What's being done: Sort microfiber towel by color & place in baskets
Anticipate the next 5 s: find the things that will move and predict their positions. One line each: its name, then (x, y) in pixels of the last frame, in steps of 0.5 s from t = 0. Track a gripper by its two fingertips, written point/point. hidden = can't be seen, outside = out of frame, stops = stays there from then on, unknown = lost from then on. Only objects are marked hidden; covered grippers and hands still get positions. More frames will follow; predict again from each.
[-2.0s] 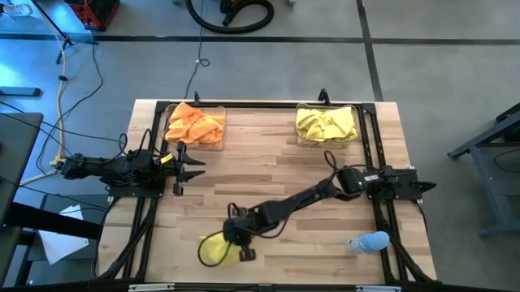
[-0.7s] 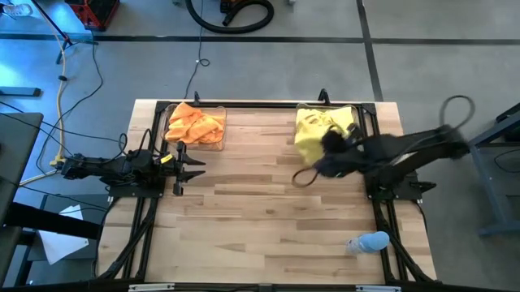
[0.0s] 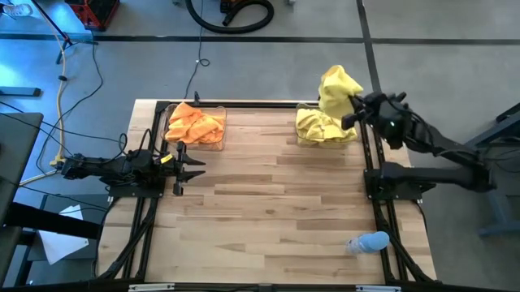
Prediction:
yellow microfiber towel: (338, 92) (328, 109) (326, 117) (325, 124) stops
robot's right gripper: (351, 96)/(351, 96) (341, 103)/(341, 103) (332, 120)/(332, 120) (322, 128)/(322, 128) (323, 130)/(323, 130) (322, 125)/(327, 124) (328, 117)/(334, 117) (316, 115)/(322, 115) (314, 124)/(321, 123) (318, 114)/(325, 113) (312, 129)/(314, 128)

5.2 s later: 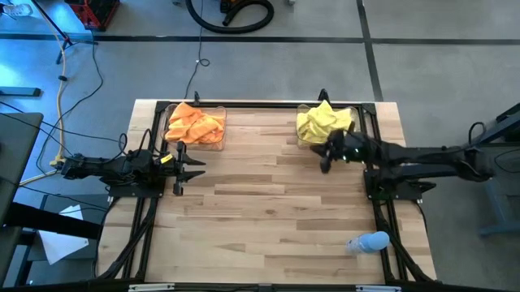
robot's right gripper: (310, 145)/(310, 145) (317, 174)/(317, 174) (322, 181)/(322, 181) (325, 177)/(325, 177) (328, 172)/(328, 172) stops

